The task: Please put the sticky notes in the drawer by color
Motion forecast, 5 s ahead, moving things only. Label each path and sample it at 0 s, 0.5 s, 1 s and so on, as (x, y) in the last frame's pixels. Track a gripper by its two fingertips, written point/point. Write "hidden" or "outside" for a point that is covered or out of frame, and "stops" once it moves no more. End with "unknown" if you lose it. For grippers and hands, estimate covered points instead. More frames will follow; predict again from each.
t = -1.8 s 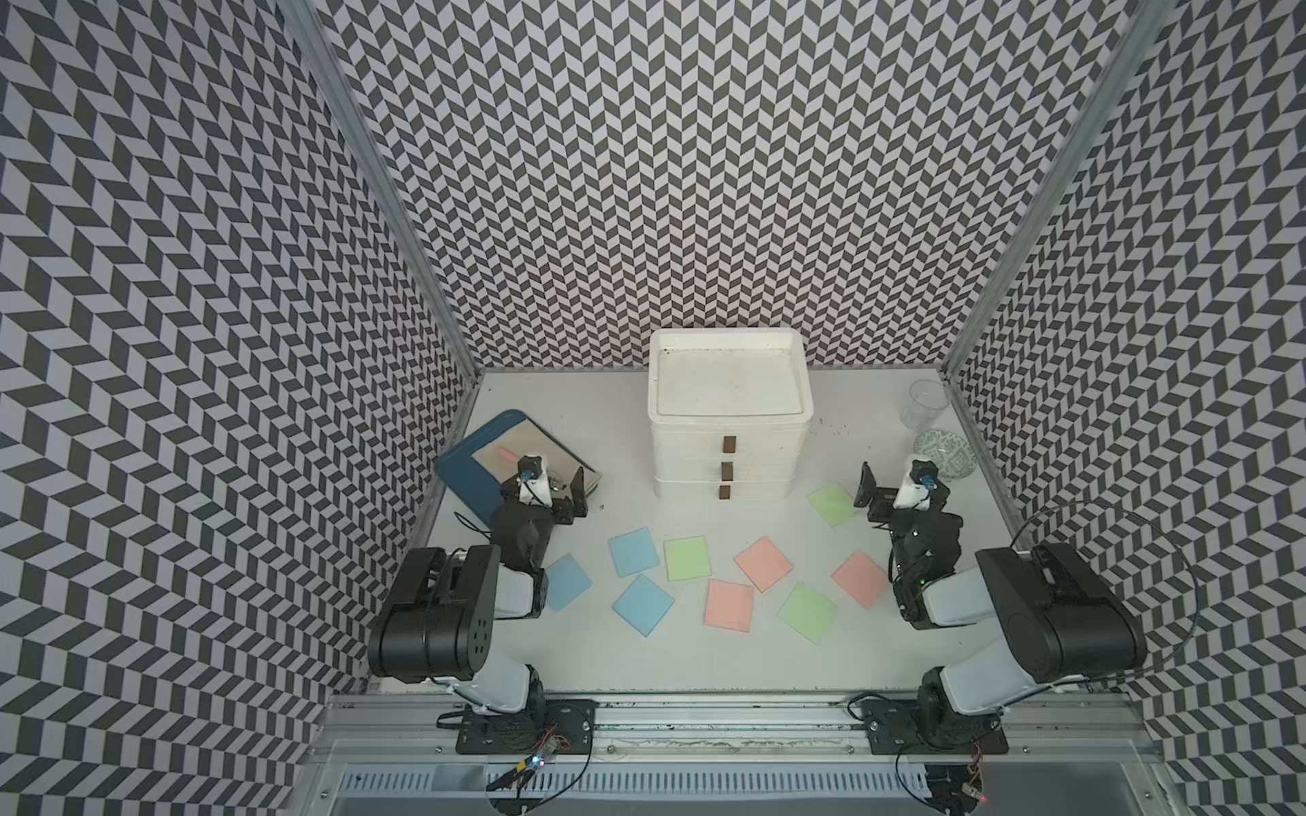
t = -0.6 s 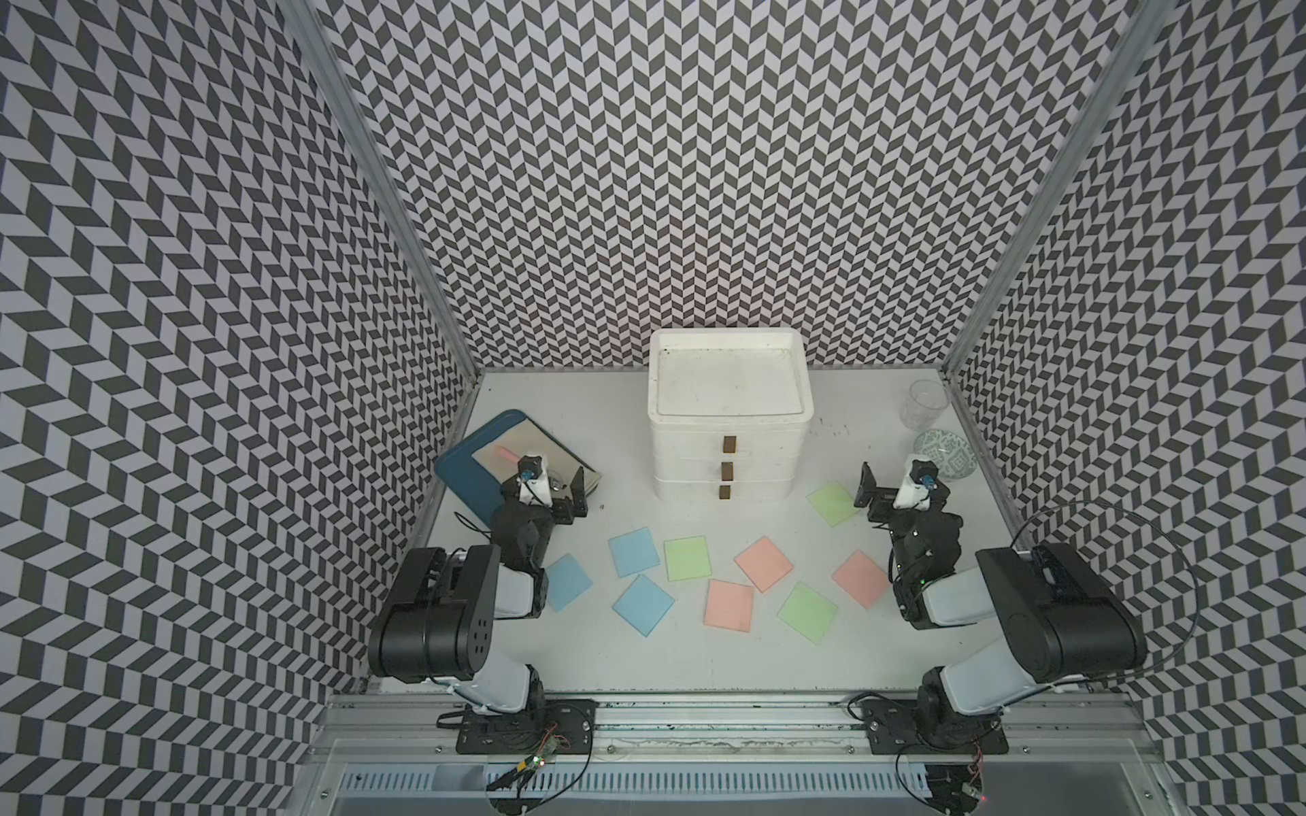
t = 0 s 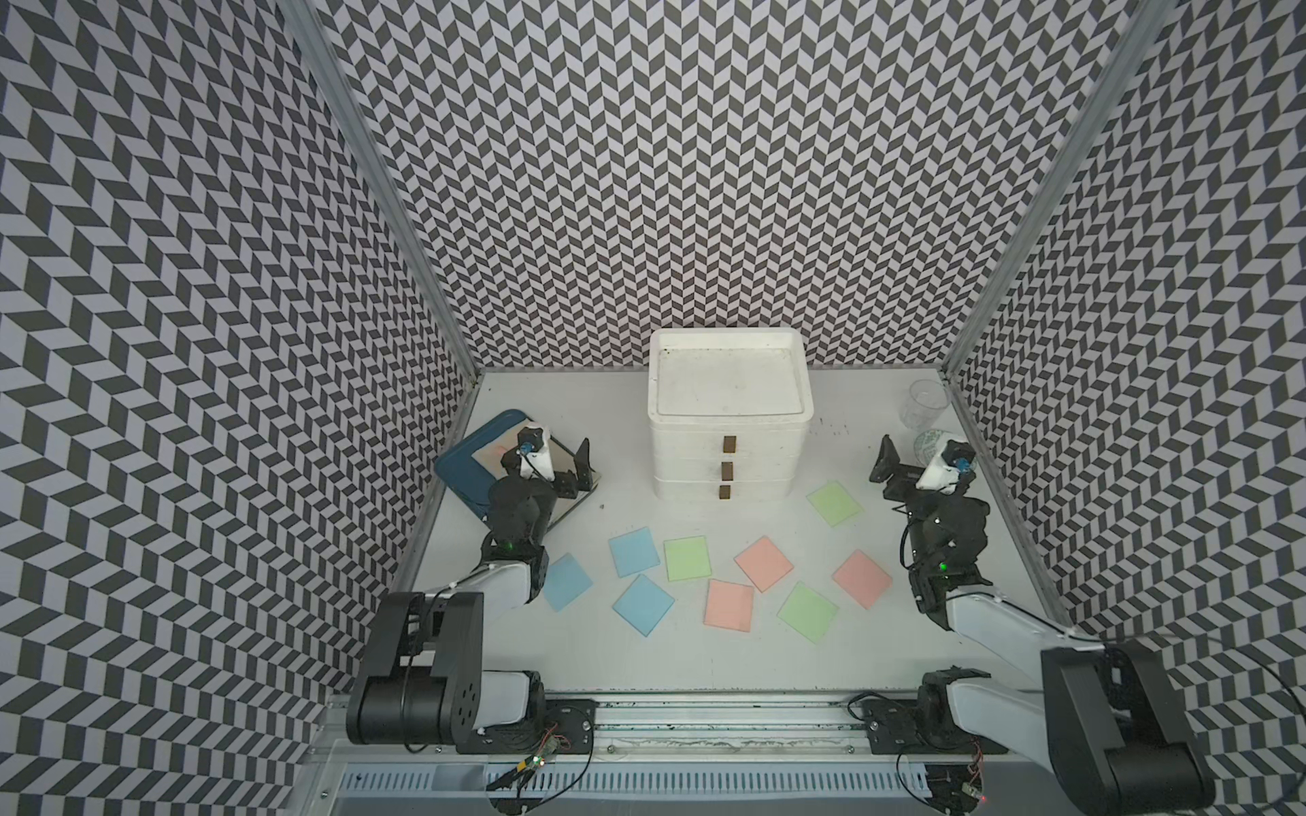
robot's left gripper: (534, 438)/(584, 442) (599, 438)/(632, 437) (638, 452)/(667, 456) (653, 466)/(683, 473) (649, 465)/(680, 472) (650, 470)/(681, 476) (651, 471)/(682, 476) (652, 469)/(682, 475) (651, 471)/(681, 478) (628, 464)/(663, 473) (620, 461)/(658, 471)
robot's right gripper: (884, 437)/(939, 447) (810, 440)/(847, 439) (785, 450)/(820, 447) (776, 420)/(808, 419) (749, 445)/(773, 437) (718, 427)/(737, 424) (725, 423)/(736, 422) (733, 437)/(735, 436) (749, 471)/(751, 471) (754, 488)/(764, 486) (826, 498)/(875, 513)

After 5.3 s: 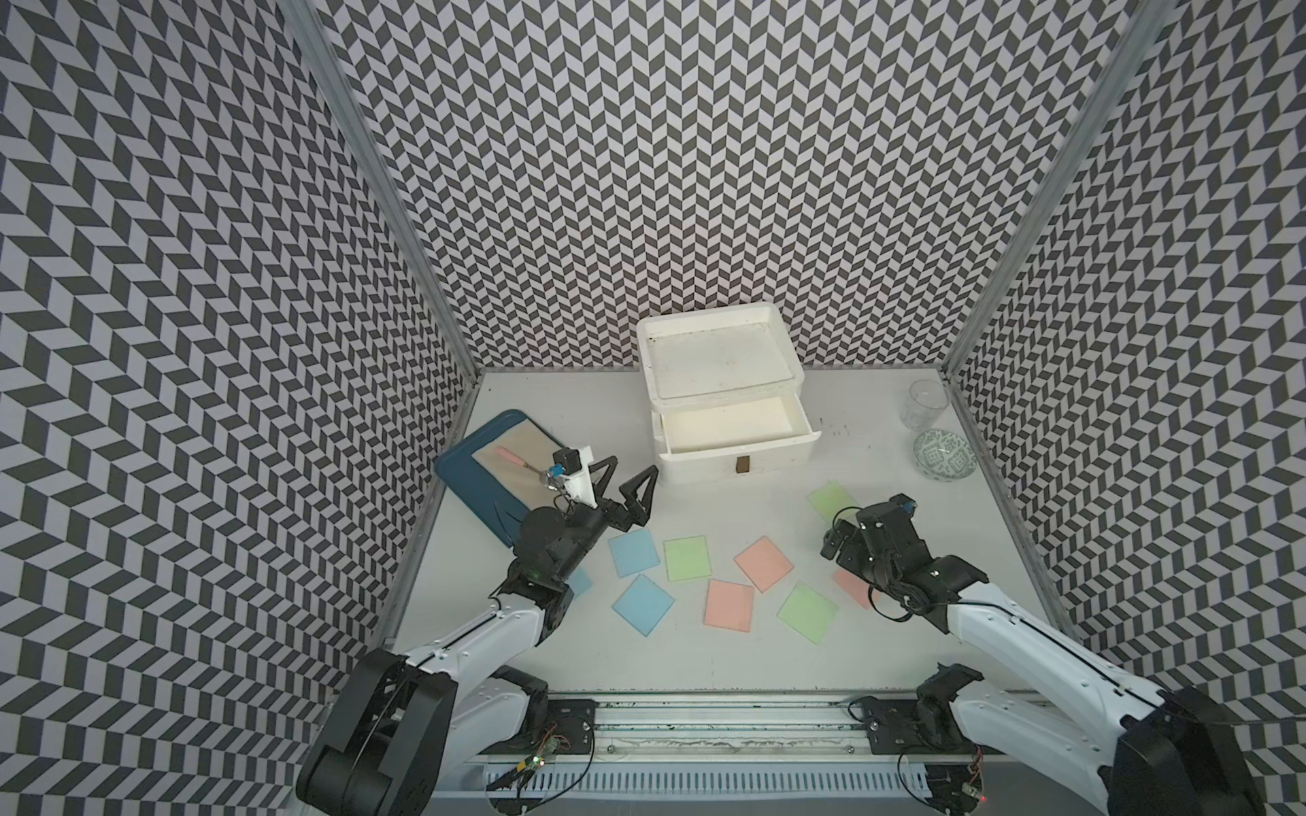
pink sticky note pad: (861, 579) (861, 579) (862, 580) (862, 581) (856, 579) (849, 577) (841, 541) (822, 488) (804, 490) (796, 488) (794, 486)
robot's left gripper: (617, 459)/(655, 469) (618, 460)/(658, 471) (615, 459)/(656, 470) (614, 459)/(655, 470) (614, 459)/(655, 470) (613, 458)/(655, 470) (624, 461)/(665, 476) (708, 443)/(741, 462) (766, 455)/(788, 472) (787, 468)/(800, 479) (795, 471)/(796, 471)
robot's right gripper: (828, 535)/(874, 563) (846, 550)/(893, 585) (837, 563)/(885, 592) (841, 562)/(885, 587) (829, 567)/(876, 588) (831, 570)/(868, 586) (836, 519)/(867, 533) (810, 487)/(836, 487) (792, 490)/(813, 480) (786, 489)/(806, 477) (781, 490)/(805, 476)

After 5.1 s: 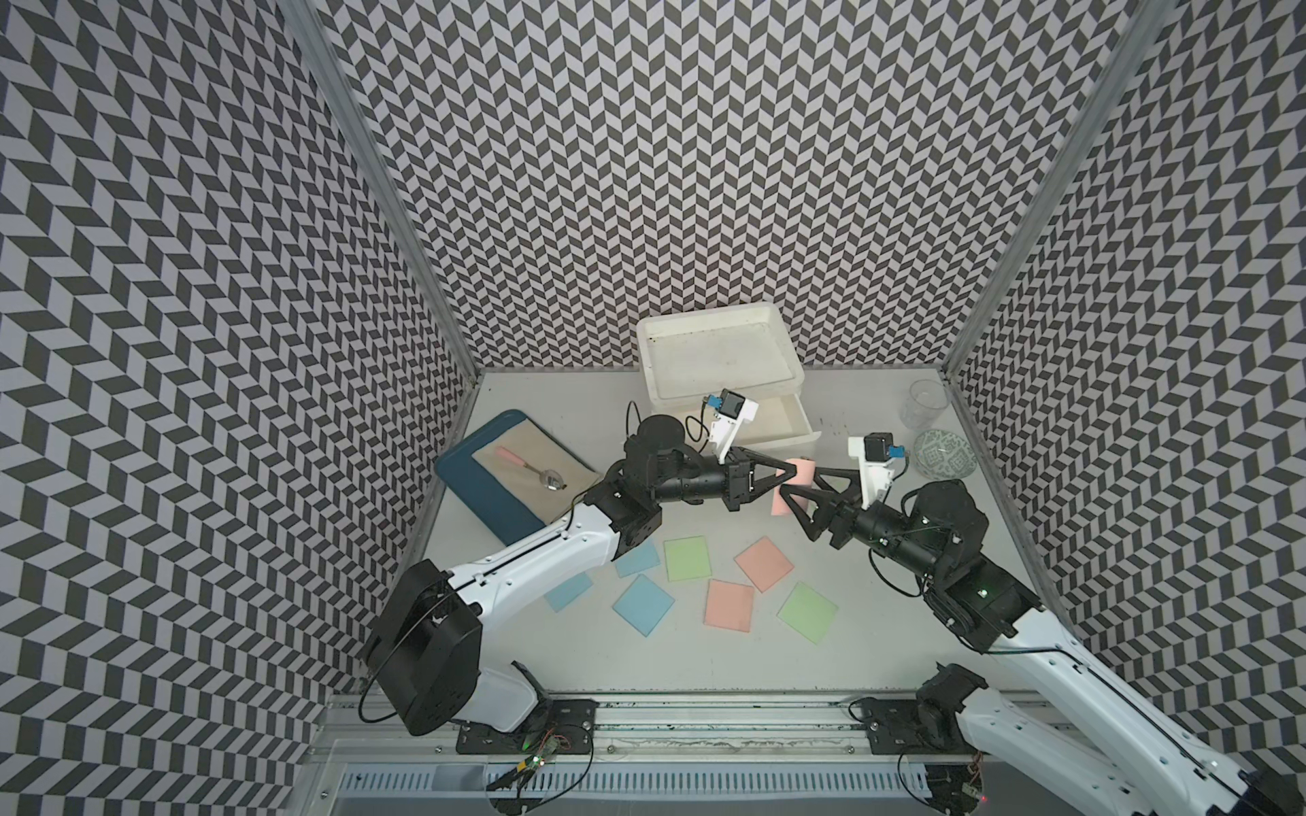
pink sticky note pad: (794, 486) (718, 422) (728, 432) (736, 434) (744, 436) (746, 426) (742, 403) (751, 401) (755, 418) (749, 430) (749, 430)
robot's left gripper: (794, 469)/(794, 469) (712, 406)/(713, 407) (718, 412)/(718, 413) (729, 418)/(729, 418) (732, 415)/(732, 415) (733, 411)/(730, 414) (669, 403)/(684, 403) (651, 444)/(673, 447) (651, 444)/(672, 448) (660, 459)/(682, 462) (656, 475)/(680, 478)
robot's right gripper: (780, 489)/(807, 473) (788, 456)/(799, 441) (776, 464)/(768, 454) (768, 456)/(759, 449) (772, 454)/(764, 449) (772, 453)/(770, 452) (758, 414)/(759, 414) (763, 415)/(765, 416) (774, 418)/(788, 423) (760, 490)/(783, 480) (748, 569)/(784, 551)

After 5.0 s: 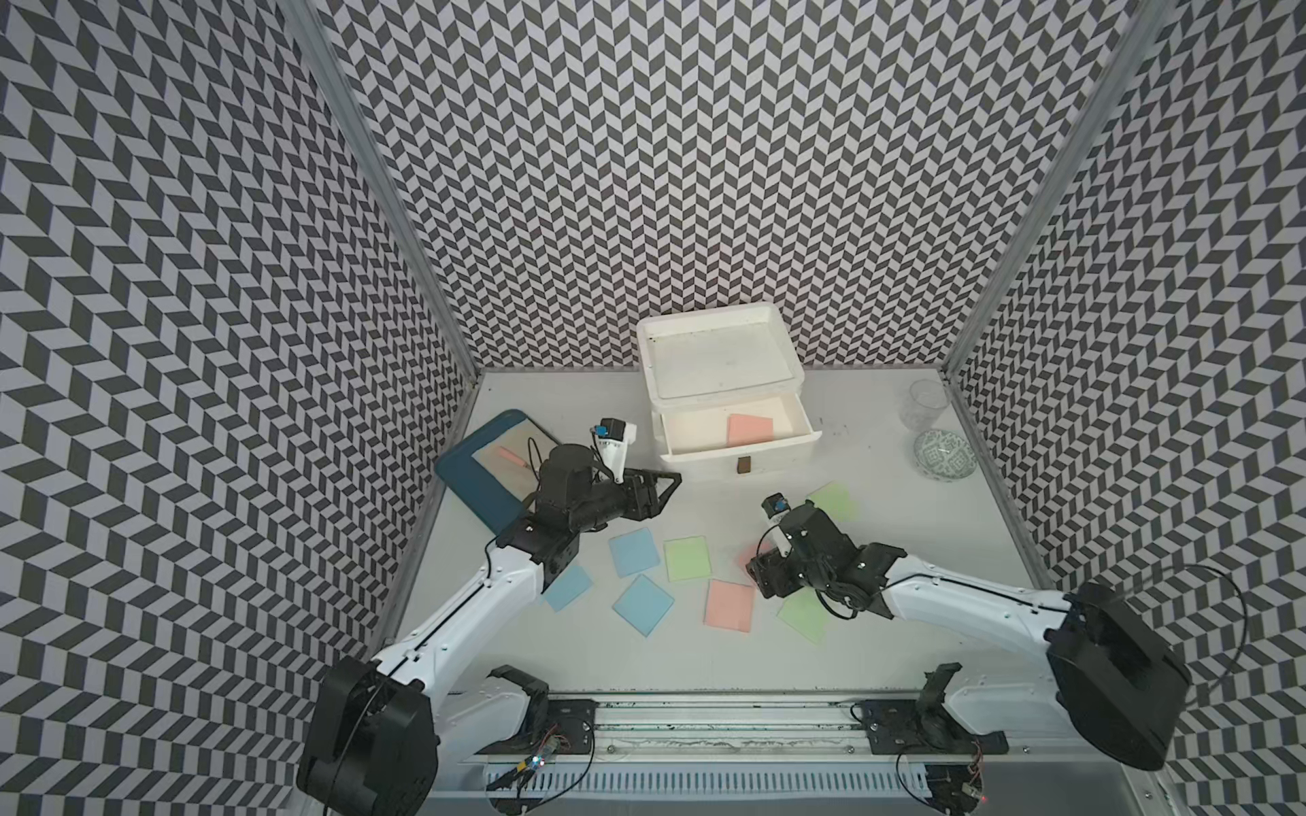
pink sticky note pad: (763, 563) (763, 563) (760, 560) (758, 559) (760, 539) (761, 514) (759, 510) (759, 510) (761, 504) (751, 487) (741, 470)
robot's left gripper: (656, 475)/(680, 478) (652, 479)/(676, 482) (652, 478)/(676, 482) (652, 478)/(676, 482) (670, 478)/(692, 486) (708, 495)/(724, 507) (738, 501)/(749, 513) (745, 501)/(755, 510) (749, 502)/(751, 503) (723, 474)/(725, 475) (719, 456)/(719, 457)
robot's right gripper: (748, 569)/(784, 551) (745, 565)/(783, 546) (741, 574)/(780, 553) (743, 576)/(777, 557) (743, 547)/(777, 529) (746, 527)/(776, 505) (740, 529)/(768, 505) (740, 528)/(768, 504) (743, 521)/(773, 497) (802, 475)/(834, 463) (791, 494)/(790, 484)

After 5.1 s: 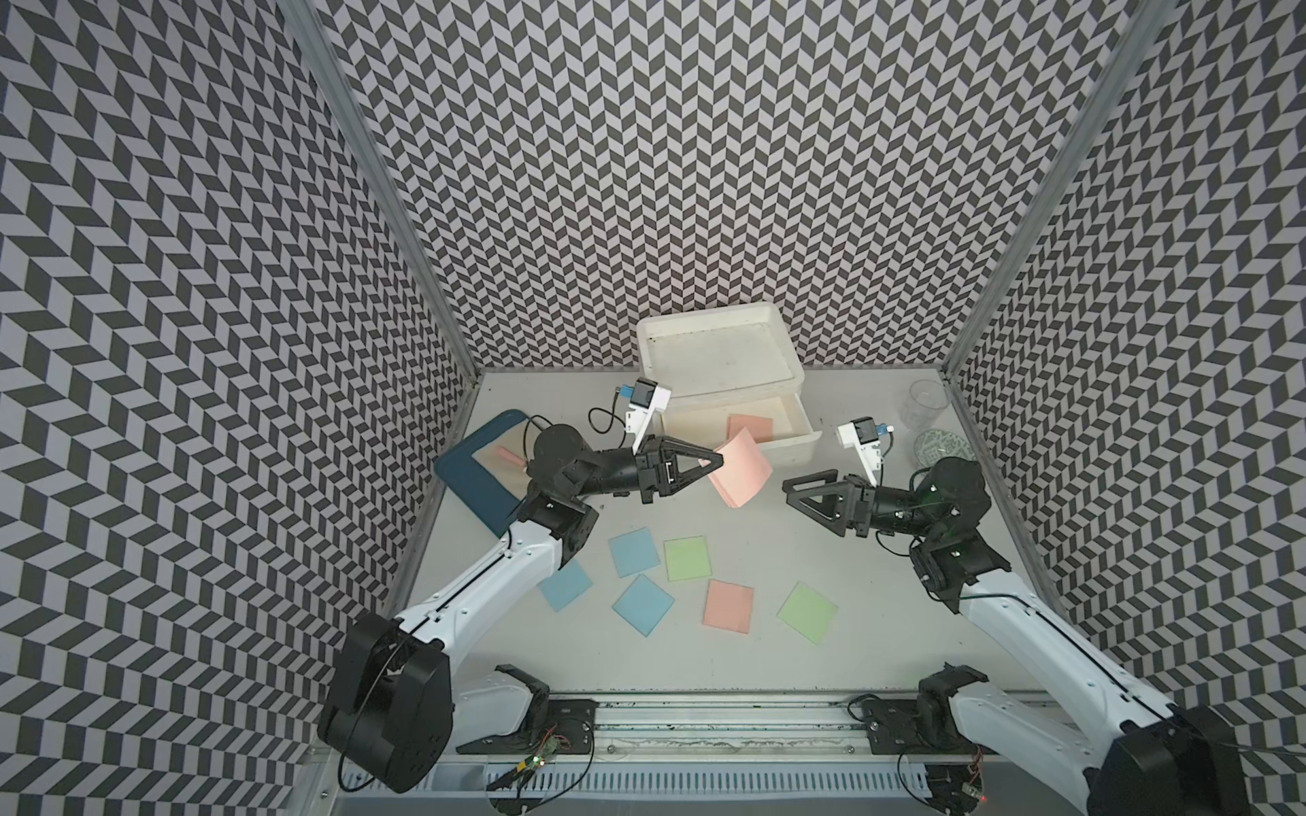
pink sticky note pad: (739, 467) (759, 486) (762, 491) (766, 477) (756, 434) (737, 407) (741, 419) (740, 424) stops
robot's left gripper: (722, 457)/(722, 459) (743, 470)/(743, 471) (745, 473)/(745, 476) (728, 457)/(730, 464) (679, 440)/(695, 448) (663, 451)/(682, 458) (663, 451)/(681, 459) (660, 450)/(679, 458) (661, 451)/(680, 459) (652, 456)/(672, 462) (650, 455)/(670, 461)
robot's right gripper: (788, 499)/(782, 488) (776, 505)/(767, 494) (777, 492)/(772, 485) (777, 484)/(777, 482) (771, 420)/(773, 420) (748, 406)/(751, 406) (750, 414)/(753, 414) (758, 406)/(777, 403) (745, 424)/(764, 418) (731, 570)/(760, 553) (722, 616)/(759, 584)

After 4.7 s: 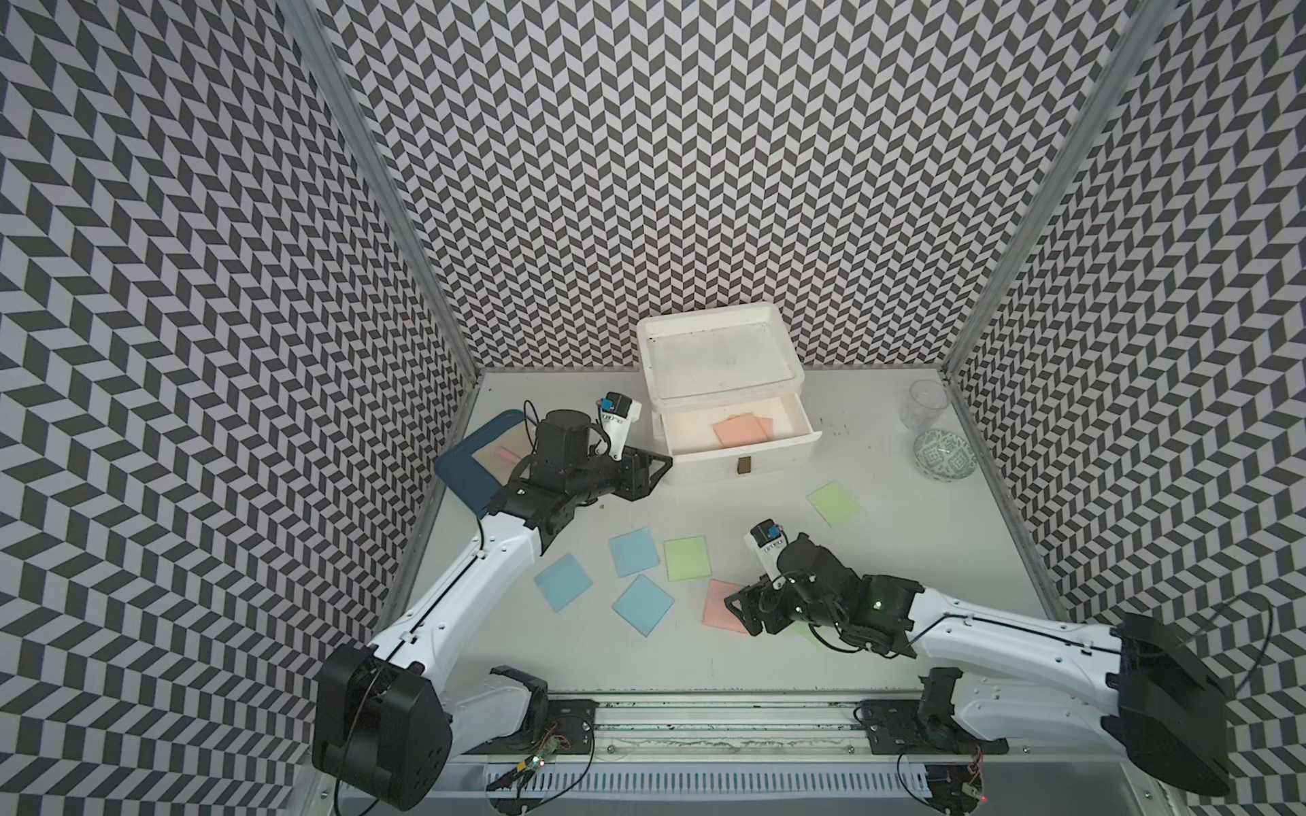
pink sticky note pad: (728, 604) (728, 604) (728, 606) (719, 610) (707, 619) (704, 622) (714, 616) (733, 546) (761, 485) stops
robot's left gripper: (651, 456)/(671, 462) (649, 455)/(670, 461) (648, 455)/(669, 460) (647, 454)/(668, 460) (646, 454)/(666, 459) (645, 454)/(666, 459) (644, 453)/(665, 458) (649, 445)/(668, 453) (696, 457)/(710, 471) (734, 471)/(746, 483) (739, 466)/(741, 467)
robot's right gripper: (727, 602)/(761, 582) (710, 608)/(746, 573) (715, 616)/(751, 580) (711, 633)/(743, 598) (699, 654)/(735, 616) (698, 656)/(735, 616) (712, 647)/(745, 615) (727, 572)/(761, 549) (747, 516)/(782, 498) (746, 507)/(782, 487) (739, 509)/(779, 486)

